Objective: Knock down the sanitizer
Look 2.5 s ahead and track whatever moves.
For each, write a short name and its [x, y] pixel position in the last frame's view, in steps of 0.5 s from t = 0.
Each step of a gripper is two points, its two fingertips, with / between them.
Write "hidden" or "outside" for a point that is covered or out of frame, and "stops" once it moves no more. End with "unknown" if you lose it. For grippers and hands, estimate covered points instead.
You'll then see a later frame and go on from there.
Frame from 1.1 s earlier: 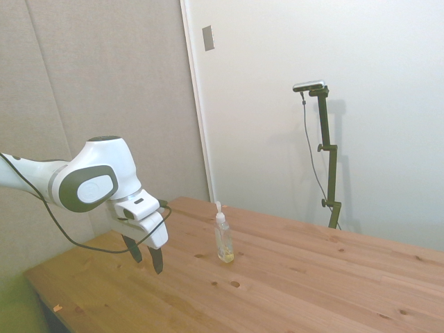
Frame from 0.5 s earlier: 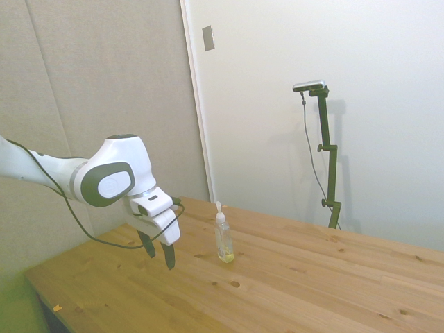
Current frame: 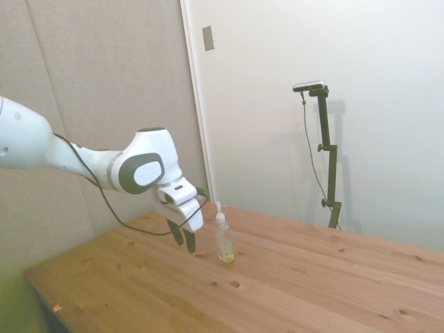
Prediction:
clear sanitizer pump bottle: [224, 238] [224, 238] [229, 236] [239, 238] stops
gripper: [191, 250]/[178, 241] [206, 245]/[200, 241] [228, 234]/[227, 233] [231, 230]/[231, 230] [224, 229]/[223, 228] [206, 236]/[200, 232]

